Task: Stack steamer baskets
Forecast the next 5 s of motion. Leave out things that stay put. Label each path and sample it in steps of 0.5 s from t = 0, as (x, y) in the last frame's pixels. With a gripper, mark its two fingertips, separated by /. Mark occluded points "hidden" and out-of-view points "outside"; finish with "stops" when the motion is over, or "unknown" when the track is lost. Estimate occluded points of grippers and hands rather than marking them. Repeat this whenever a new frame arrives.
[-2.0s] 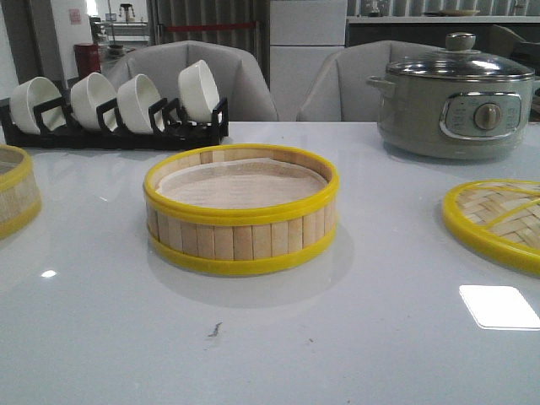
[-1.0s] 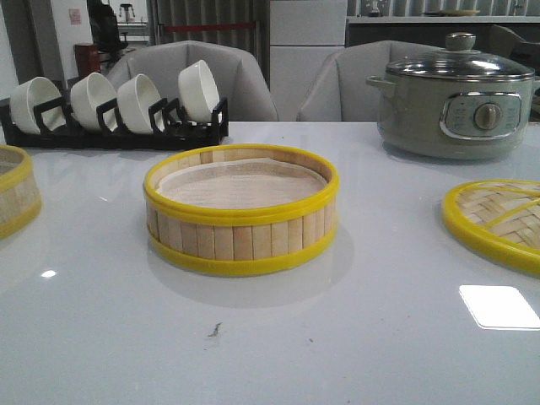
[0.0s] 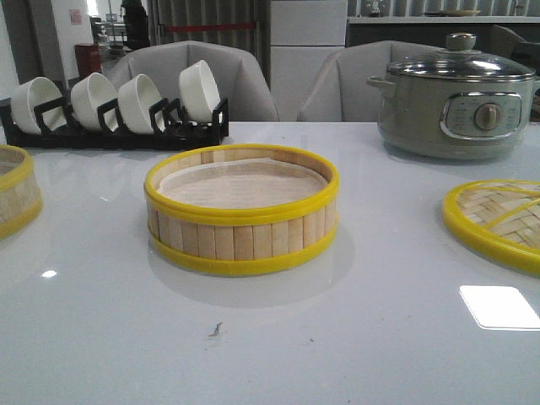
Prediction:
left gripper: outside outside outside outside outside outside outside outside outside (0, 71)/(21, 83) (0, 138)/(37, 150)

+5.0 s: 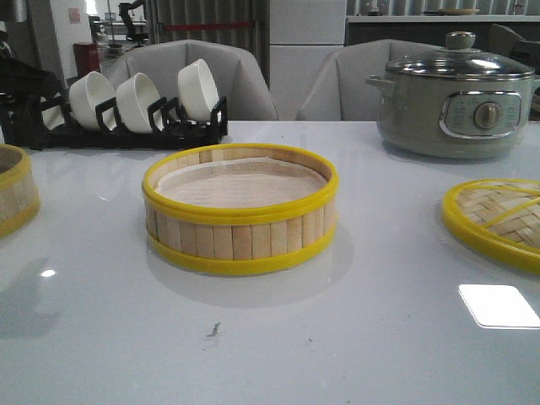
bamboo steamer basket with yellow rims: (15, 191) (15, 191) (45, 184) (118, 168) (191, 153) (244, 156) (238, 156) stops
left gripper: (0, 137)/(36, 149) (2, 161)/(46, 178) (43, 166)/(86, 188) (143, 149)/(177, 167) (242, 132)/(268, 146) (315, 146)/(335, 159) (304, 148)/(322, 160) (302, 150)/(322, 163) (289, 135)/(335, 157) (257, 0)/(302, 3) outside

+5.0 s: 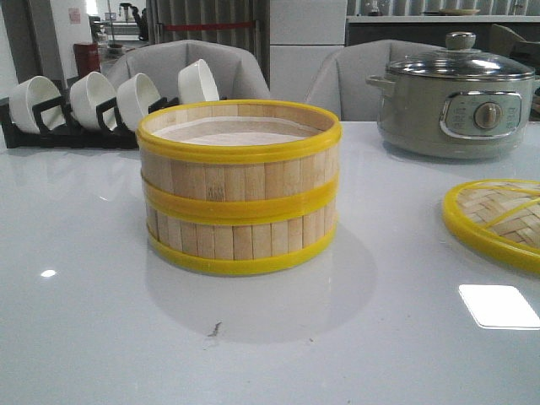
right gripper: outside outside outside outside outside outside outside (538, 144)/(538, 148) (538, 183)/(538, 187) (538, 193)/(538, 197) (538, 200)/(538, 203)

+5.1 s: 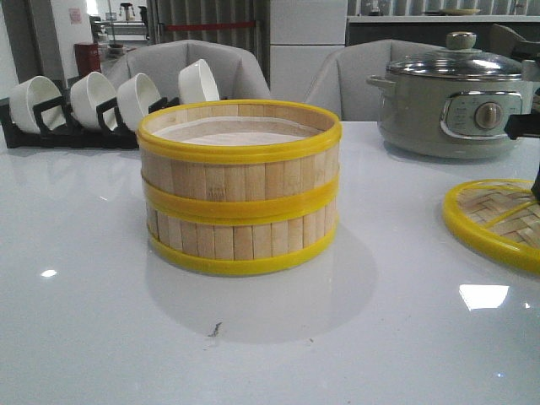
woven steamer lid with yellow rim: (518, 224) (499, 193) (404, 162) (309, 130) (241, 113) (238, 117) stops
right gripper: (538, 201)/(538, 203) (508, 165)/(532, 167) (407, 133)/(430, 133) (305, 101)/(328, 100) (236, 82)/(259, 81) (229, 88)/(252, 86) (230, 89)/(253, 88) (234, 72)/(270, 70) outside outside outside

